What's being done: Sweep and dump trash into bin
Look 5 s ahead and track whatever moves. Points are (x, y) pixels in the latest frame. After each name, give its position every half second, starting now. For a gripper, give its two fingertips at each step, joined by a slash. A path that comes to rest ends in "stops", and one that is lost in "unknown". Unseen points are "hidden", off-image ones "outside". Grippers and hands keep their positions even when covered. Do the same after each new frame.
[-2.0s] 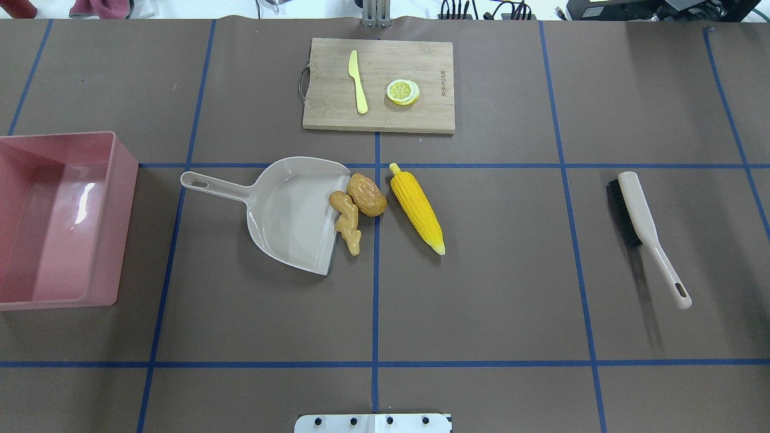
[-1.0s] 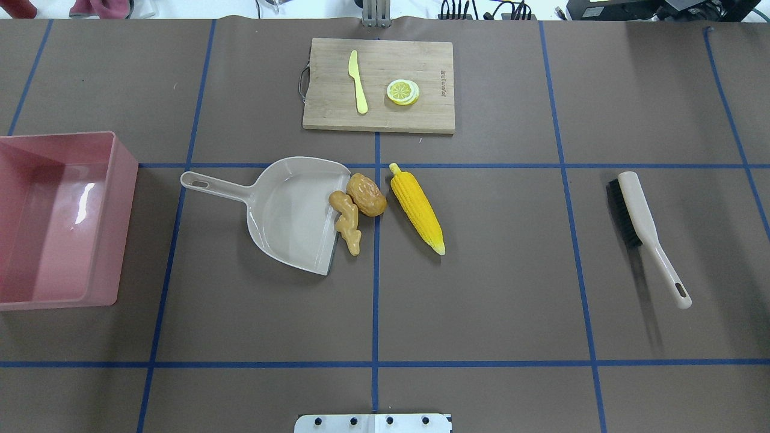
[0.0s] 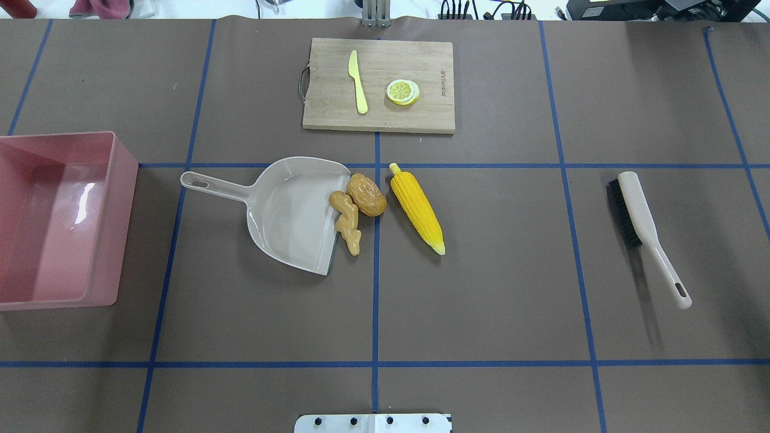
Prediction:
beige hand brush with black bristles: (642, 229) (642, 229) (642, 229) (642, 229) (642, 229) (642, 229) (643, 229) (646, 230) (646, 214) (602, 189) (547, 168)
robot's left gripper: outside outside outside outside outside outside outside (52, 174)/(76, 206) (140, 172)/(161, 206) (171, 155)/(190, 192) (187, 163)/(191, 205)
robot's right gripper: outside (758, 177)/outside (688, 220)/(733, 212) (652, 236)/(696, 232) (630, 257)/(674, 253) (633, 265)/(676, 261) (638, 269)/(674, 267) (651, 272)/(664, 271) (652, 259)/(665, 259) (606, 227)/(621, 225) (562, 212)/(577, 207)

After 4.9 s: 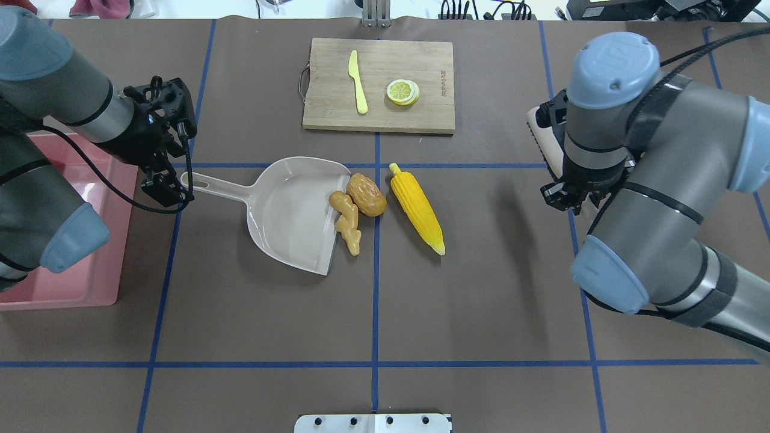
beige hand brush with black bristles: (562, 168) hidden hidden hidden hidden hidden (334, 237) (337, 239) (350, 243) (368, 252) (370, 265)
yellow corn cob: (417, 209) (417, 209) (415, 208) (388, 209) (359, 211) (330, 213) (309, 215) (311, 216) (315, 217) stops
brown potato: (367, 195) (367, 195) (367, 195) (356, 197) (330, 196) (300, 195) (277, 193) (276, 192) stops
tan ginger root: (346, 221) (346, 221) (346, 221) (338, 221) (320, 225) (299, 231) (283, 234) (284, 234) (287, 236) (290, 241) (293, 239)
robot's left gripper: (184, 159)/(190, 201) (206, 174)/(204, 214) (215, 168)/(214, 208) (223, 175)/(221, 212) (227, 183)/(224, 214) (226, 192)/(224, 208) (226, 193)/(224, 208) (225, 193)/(223, 208) (224, 191)/(222, 207) (216, 196)/(214, 211) (219, 194)/(217, 209)
robot's right gripper: (573, 213)/(588, 208) (506, 231)/(519, 226) (472, 258)/(484, 253) (436, 266)/(448, 261) (403, 275)/(415, 269) (363, 283)/(375, 278) (325, 282)/(339, 281) (321, 283)/(335, 283) (346, 284)/(359, 284) (366, 297)/(379, 297) (368, 312)/(381, 311)

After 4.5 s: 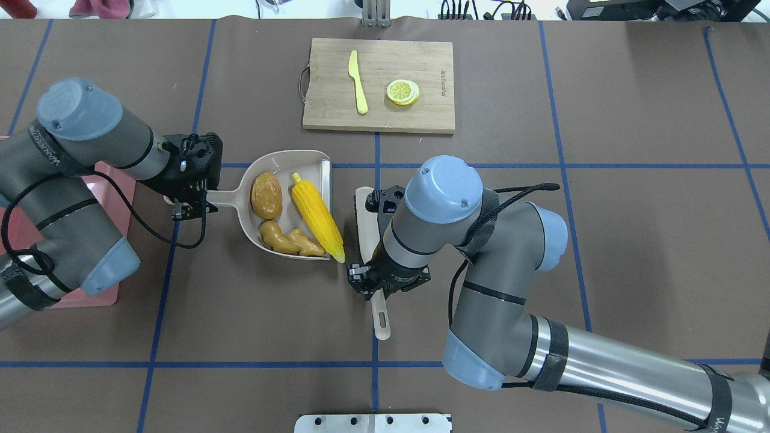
beige dustpan: (274, 203) (276, 202) (281, 199) (287, 195) (291, 193) (296, 186) (297, 175) (249, 151) (141, 126) (51, 151) (1, 185)
beige hand brush with black bristles: (368, 251) (370, 265) (382, 267) (410, 264) (440, 258) (463, 251) (497, 243) (581, 230) (657, 240) (660, 251) (661, 258)
yellow corn cob: (318, 218) (320, 217) (325, 214) (332, 209) (335, 205) (342, 197) (345, 183) (300, 155) (192, 123) (89, 142) (26, 174)
brown potato: (267, 195) (270, 194) (275, 191) (280, 187) (283, 184) (288, 179) (288, 170) (238, 149) (128, 130) (45, 159) (0, 176)
tan ginger root: (290, 241) (293, 240) (299, 238) (305, 234) (309, 231) (317, 224) (321, 214) (278, 188) (175, 159) (79, 175) (16, 201)
robot's left gripper: (216, 196)/(214, 211) (218, 194)/(216, 210) (225, 191)/(223, 206) (233, 186)/(232, 202) (234, 185)/(234, 201) (240, 182)/(240, 198) (242, 177)/(244, 193) (186, 161)/(190, 178) (60, 146)/(69, 162) outside outside
robot's right gripper: (365, 297)/(379, 296) (368, 311)/(381, 310) (378, 312)/(391, 312) (403, 312)/(417, 311) (438, 303)/(452, 303) (458, 301)/(472, 302) (488, 290)/(503, 290) (581, 278)/(596, 277) (673, 291)/(689, 288) (676, 301)/(690, 299) (670, 302)/(682, 301)

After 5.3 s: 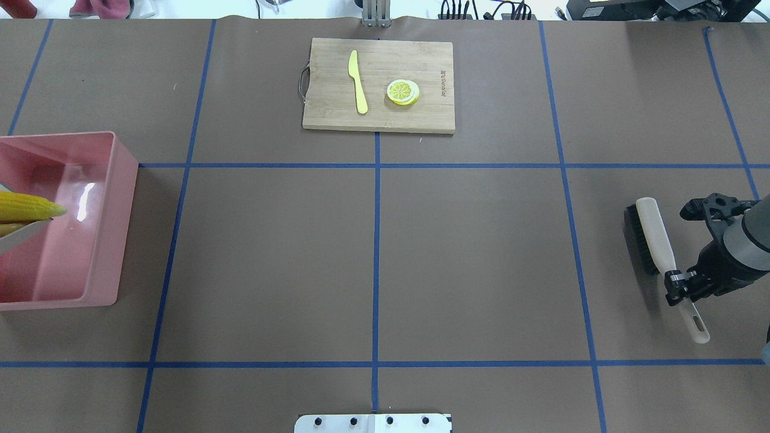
beige dustpan: (0, 216) (0, 222) (0, 240) (0, 230) (40, 194) (200, 204) (289, 217) (285, 229) (276, 241) stops
yellow corn cob: (14, 207) (43, 180) (63, 172) (66, 174) hidden (66, 176) stops
tan ginger root: (0, 229) (2, 232) (47, 243) (61, 260) (56, 269) stops
robot's left gripper: outside outside outside outside outside (124, 183)/(120, 203) (235, 188)/(229, 207) (234, 204)/(227, 227) (214, 164)/(202, 213) (67, 132)/(81, 174) outside
robot's right gripper: (668, 302)/(681, 301) (668, 303)/(681, 302) (663, 301)/(678, 300) (649, 297)/(693, 294) (661, 249)/(709, 250) (727, 189)/outside outside outside outside outside outside

